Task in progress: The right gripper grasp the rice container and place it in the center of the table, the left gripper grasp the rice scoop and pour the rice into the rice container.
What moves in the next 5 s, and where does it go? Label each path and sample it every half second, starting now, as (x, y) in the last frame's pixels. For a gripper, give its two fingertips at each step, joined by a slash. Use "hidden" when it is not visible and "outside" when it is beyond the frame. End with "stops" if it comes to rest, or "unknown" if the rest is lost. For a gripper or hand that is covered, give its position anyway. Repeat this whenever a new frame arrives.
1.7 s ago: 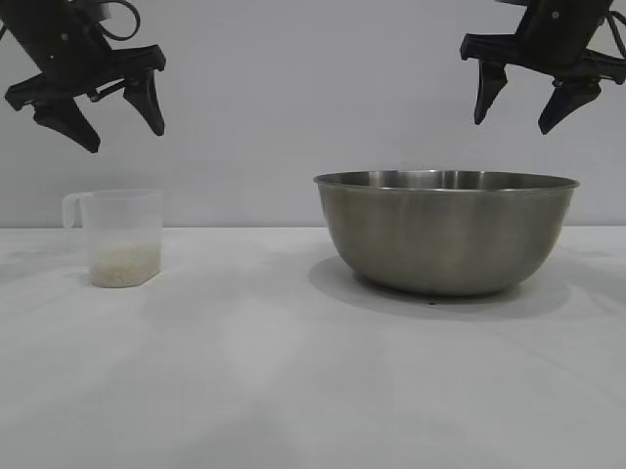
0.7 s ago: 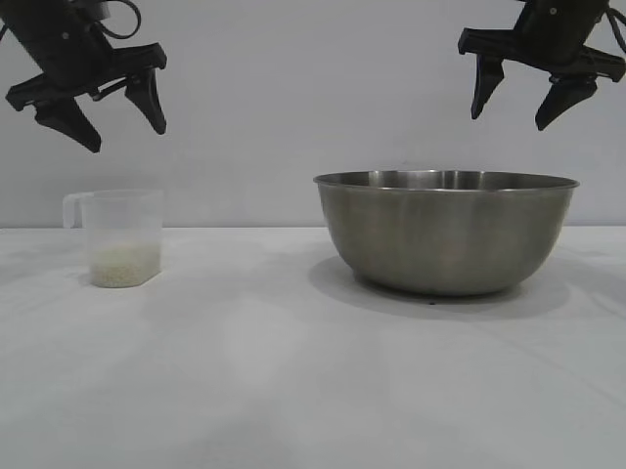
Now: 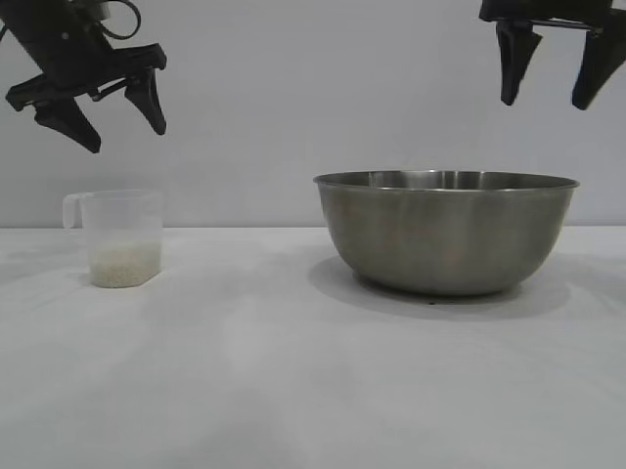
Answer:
stainless steel bowl: (446, 233) (446, 233) (439, 233) (408, 233) (378, 234) (325, 241) (331, 241) stops
right gripper: (508, 105)/(579, 108) (511, 155)/(580, 162) (511, 195)/(571, 204) (498, 202)/(535, 209) (486, 209)/(498, 214) (439, 208)/(454, 213) (424, 194)/(463, 204) (447, 134)/(514, 144) (550, 57)/(595, 65) (613, 9)/(624, 16) outside

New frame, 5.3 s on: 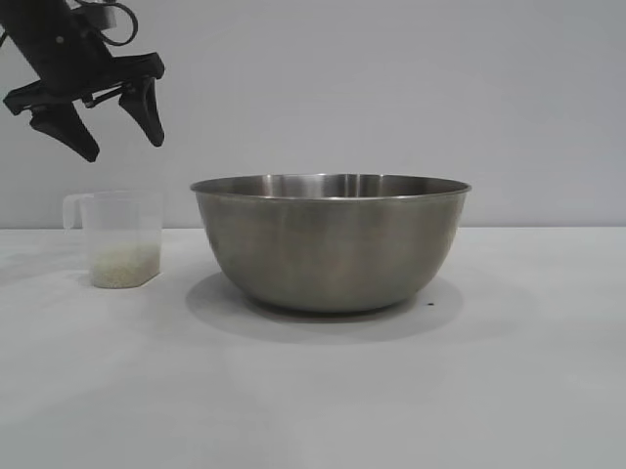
left gripper: (94, 161)/(159, 146) (93, 161)/(158, 147) (83, 155)/(148, 146) (73, 150)/(139, 145) (18, 102)/(90, 100) (0, 92)/(30, 91) (0, 45)/(8, 42) outside outside outside outside

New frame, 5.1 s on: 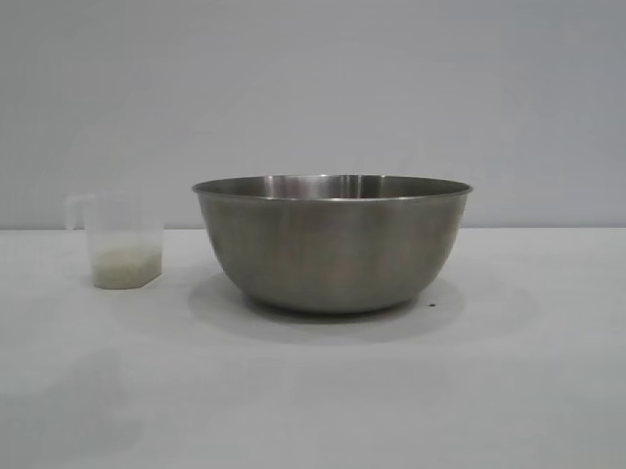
clear plastic measuring cup: (119, 237) (119, 237) (119, 237) (119, 237) (119, 237) (119, 237) (120, 238) (125, 239) (137, 239) (161, 238) (173, 236)
left gripper: outside outside (10, 228)/(12, 196) (48, 222)/(52, 186) (72, 225)/(83, 197) (77, 224)/(92, 201) (81, 221)/(102, 203) (87, 220)/(110, 207) (103, 215)/(123, 206) (143, 221)/(130, 205) (151, 218)/(151, 201)

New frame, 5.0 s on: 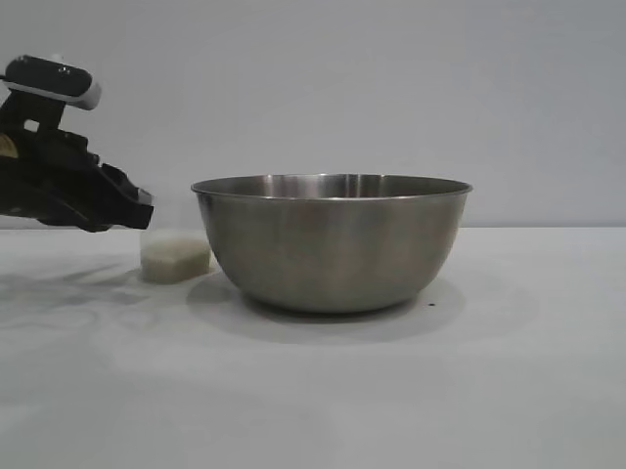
stainless steel bowl: (331, 241) (344, 243) stops
clear plastic measuring cup: (173, 236) (213, 235) (217, 234) (217, 234) (219, 234) (225, 232) (228, 232) (230, 231) (234, 227) (232, 219) (221, 176)
left gripper: (151, 218)/(151, 201) (176, 228)/(186, 205) (181, 230)/(189, 203) (181, 227)/(188, 203) (182, 227)/(191, 204) (190, 215)/(199, 194) (198, 222)/(206, 204) (208, 224)/(213, 203) (211, 217)/(216, 201) (209, 210)/(219, 192) (193, 167)/(205, 151)

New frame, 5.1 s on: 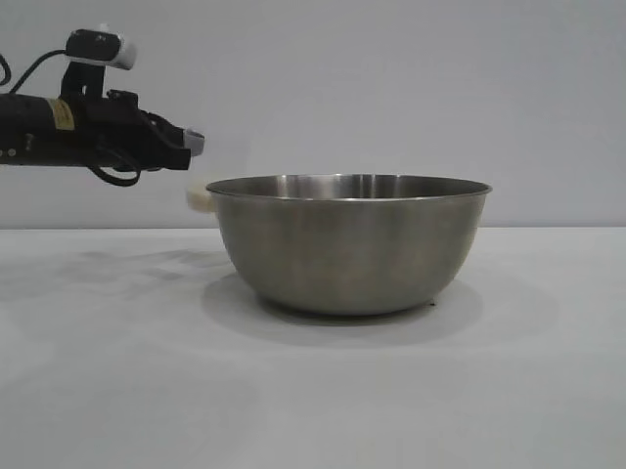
clear plastic measuring cup: (219, 169) (230, 122) (249, 104) (273, 112) (282, 115) (295, 109) (307, 102) (320, 95) (323, 94) (327, 87) (328, 69)
left gripper: (190, 159)/(202, 145) (196, 117)/(219, 88) (242, 63)/(254, 60) (286, 67)/(291, 60) (304, 70)/(308, 61) (321, 63)/(325, 53) (338, 55)/(342, 44) (355, 47)/(360, 35) (357, 46)/(362, 34) (361, 40)/(366, 29) (362, 23)/(367, 13)

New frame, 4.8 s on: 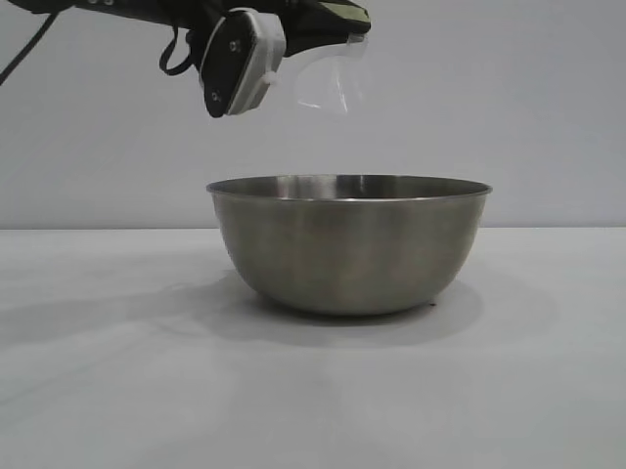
clear plastic measuring cup: (331, 82) (317, 57) (267, 58) (191, 111) (114, 165) (135, 230) (139, 241) (122, 247) (106, 252) (89, 254) (88, 254)
left gripper: (365, 35)/(370, 24) (342, 13)/(348, 4) (258, 18)/(266, 15) (191, 80)/(200, 79) (124, 143)/(134, 143) (126, 211)/(135, 212) (110, 234)/(137, 228) (88, 230)/(108, 215) (66, 226)/(79, 201) (23, 219)/(21, 181) (37, 177)/(11, 113)

